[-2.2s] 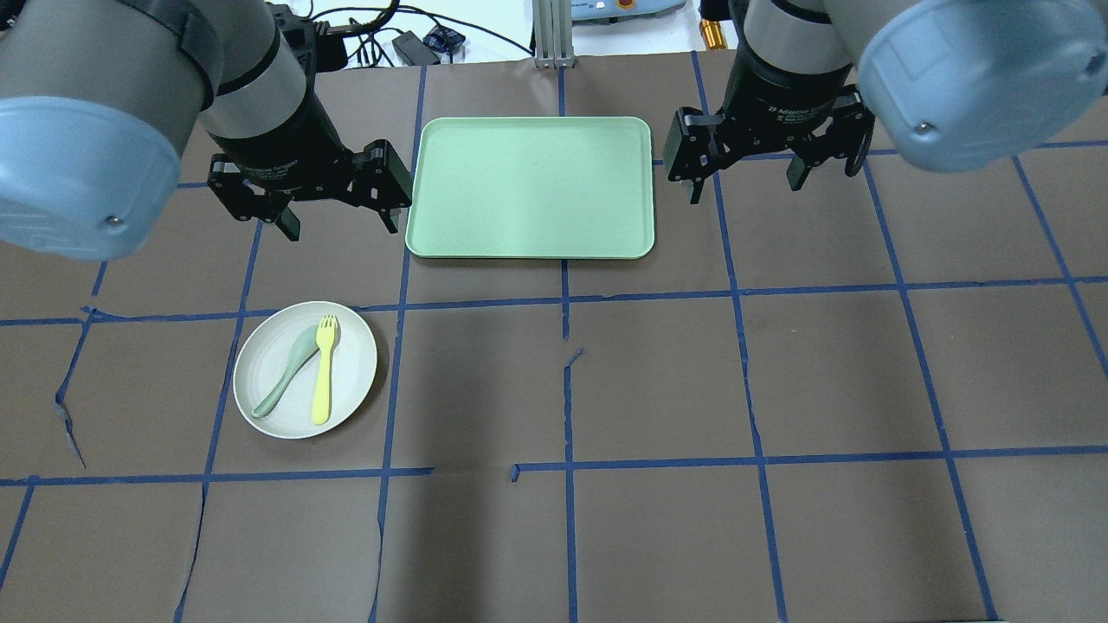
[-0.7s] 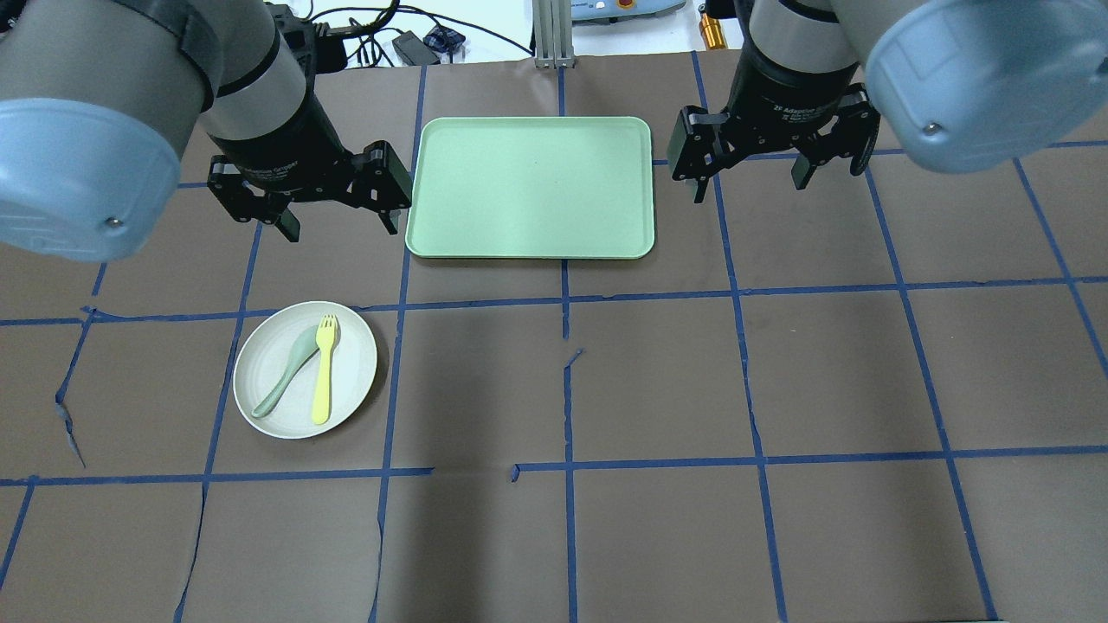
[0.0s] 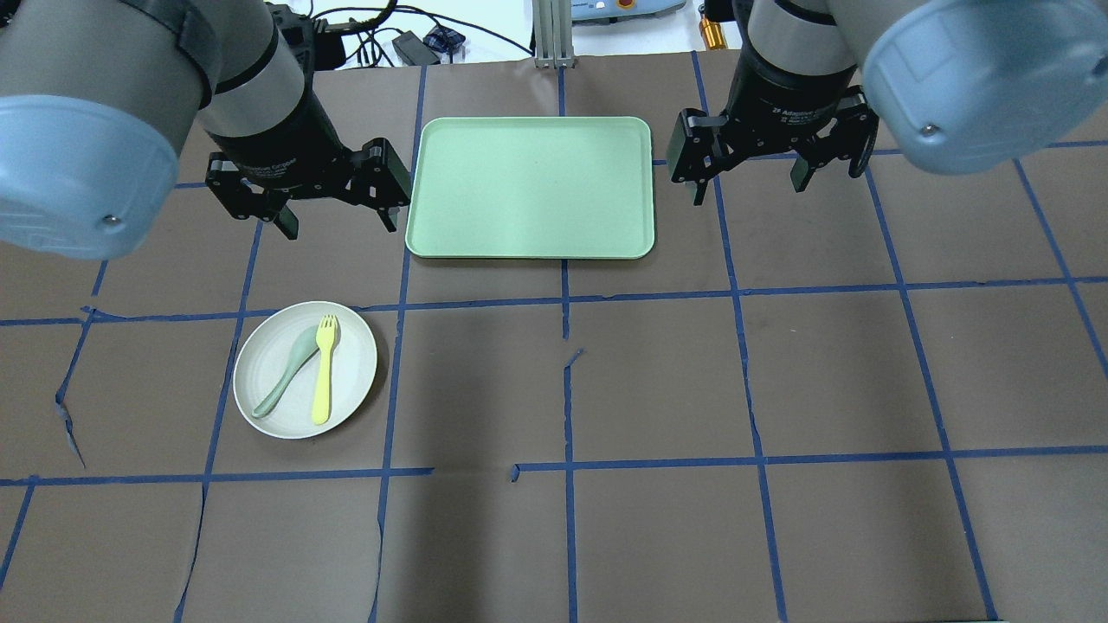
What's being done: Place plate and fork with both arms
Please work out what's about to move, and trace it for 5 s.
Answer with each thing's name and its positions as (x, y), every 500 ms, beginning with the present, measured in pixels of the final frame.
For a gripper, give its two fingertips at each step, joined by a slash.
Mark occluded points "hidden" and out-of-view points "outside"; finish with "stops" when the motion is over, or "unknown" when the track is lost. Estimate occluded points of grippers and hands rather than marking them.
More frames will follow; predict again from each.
white round plate: (305, 369) (305, 369) (305, 369) (305, 369) (305, 369) (305, 371) (308, 370) (339, 317) (428, 234) (509, 182) (526, 179)
yellow plastic fork: (324, 369) (324, 369) (324, 369) (324, 369) (324, 369) (324, 372) (326, 373) (355, 324) (447, 239) (529, 184) (544, 181)
pale green spoon: (287, 369) (287, 369) (287, 369) (287, 369) (287, 369) (288, 371) (291, 368) (321, 316) (413, 236) (497, 186) (514, 183)
robot's left gripper: (299, 231)/(389, 223) (287, 240)/(375, 233) (210, 308)/(277, 307) (193, 361)/(251, 360) (198, 366)/(253, 364) (222, 379)/(254, 378) (241, 377)/(244, 376) (255, 322)/(257, 321) (369, 230)/(371, 230) (446, 190)/(447, 189) (465, 186)/(467, 185)

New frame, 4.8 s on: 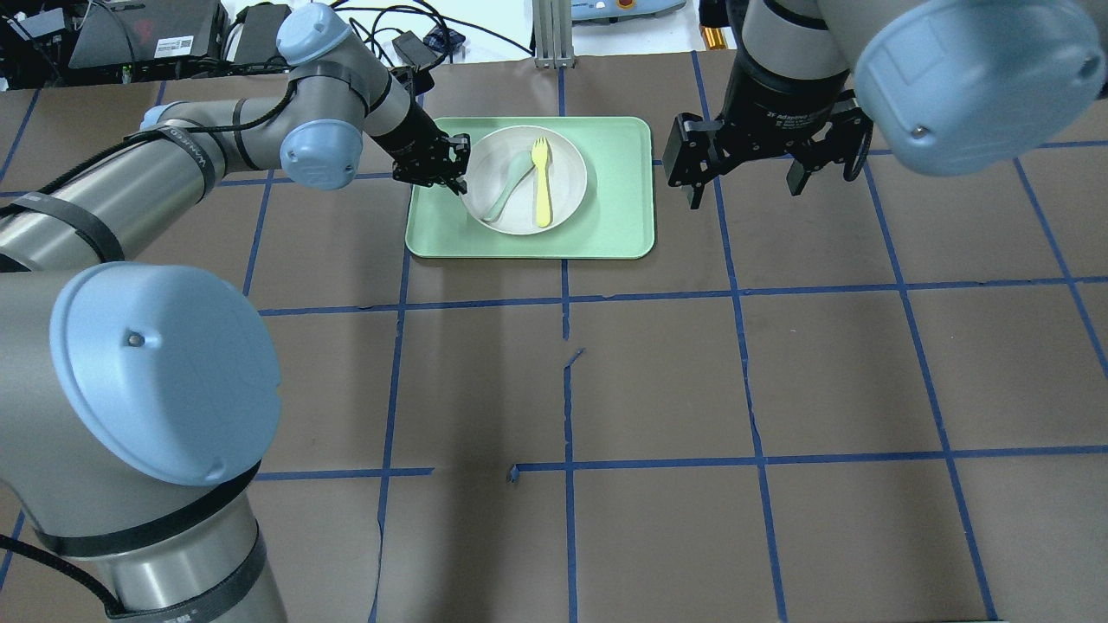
robot's left gripper: (458, 188)/(459, 187) (467, 184)/(470, 183) (402, 172)/(451, 159) (333, 226)/(407, 210) (299, 235)/(387, 219) (309, 249)/(400, 238) stops
robot's right gripper: (698, 199)/(790, 187) (697, 199)/(790, 187) (697, 199)/(790, 187) (698, 198)/(790, 185) (697, 196)/(790, 184) (682, 189)/(771, 180) (570, 156)/(640, 157) (533, 149)/(588, 150) (539, 171)/(568, 170) (540, 182)/(568, 180) (549, 185)/(562, 185)

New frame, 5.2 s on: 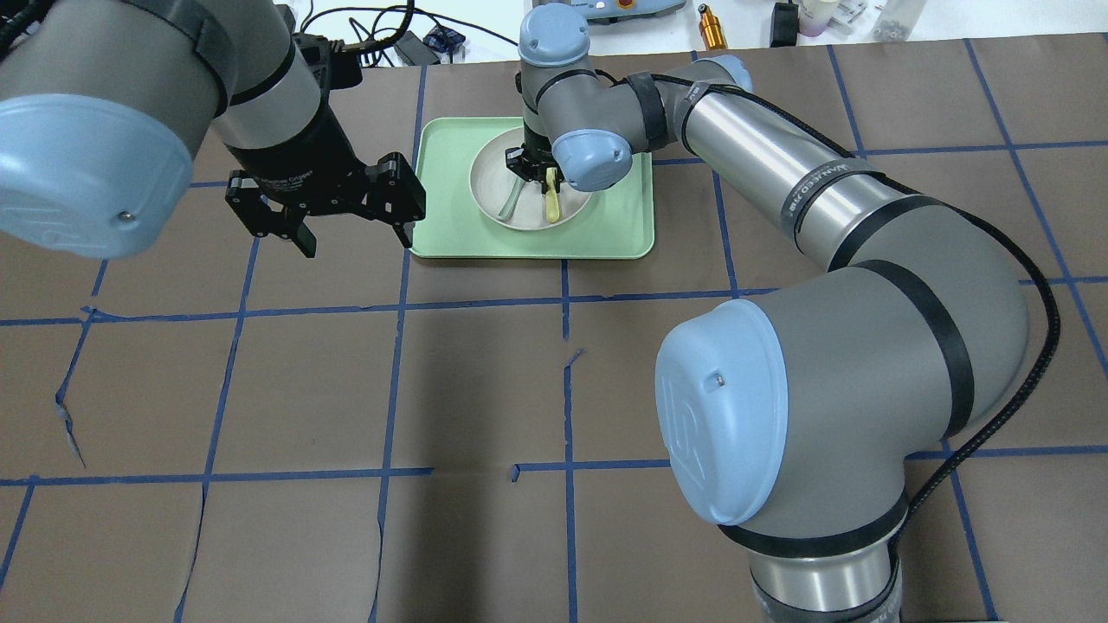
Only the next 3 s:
yellow plastic fork: (549, 180) (574, 156) (631, 162) stops
robot's right gripper: (550, 184)/(560, 183) (567, 158)/(577, 157) (610, 158)/(617, 158) (603, 157)/(632, 154) (633, 113)/(703, 107) (733, 162)/(820, 151) (753, 207)/(843, 196)

